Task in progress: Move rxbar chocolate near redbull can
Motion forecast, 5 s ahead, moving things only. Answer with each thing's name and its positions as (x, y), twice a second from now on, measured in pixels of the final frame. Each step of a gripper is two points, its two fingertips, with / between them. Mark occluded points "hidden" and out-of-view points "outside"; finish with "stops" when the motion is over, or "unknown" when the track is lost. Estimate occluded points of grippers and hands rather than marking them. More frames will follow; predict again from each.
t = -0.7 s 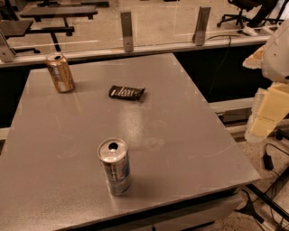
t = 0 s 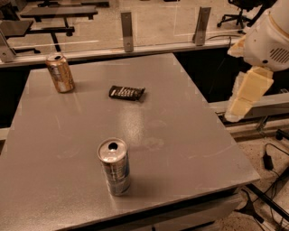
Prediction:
black rxbar chocolate bar: (127, 93) (127, 93) (127, 93) (127, 93) (127, 93) (127, 93) (127, 93) (127, 93) (128, 94) (136, 102) (142, 113)
robot gripper: (232, 118)/(229, 53) (200, 104)/(201, 47) (168, 98)/(172, 49) (143, 98)/(150, 56) (132, 101)/(139, 64) (130, 106)/(136, 71) (128, 107)/(132, 78) (126, 105)/(129, 84) (127, 100)/(127, 90) (136, 107)/(134, 97) (144, 119)/(139, 109)

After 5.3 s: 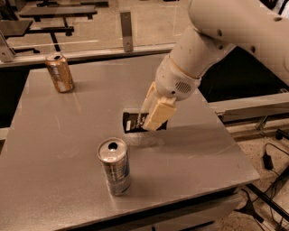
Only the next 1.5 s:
black rxbar chocolate bar: (145, 122) (146, 139) (147, 151) (147, 158)
robot gripper: (149, 129)/(142, 117) (150, 145)/(143, 131) (151, 157)/(143, 142) (150, 165)/(142, 149)

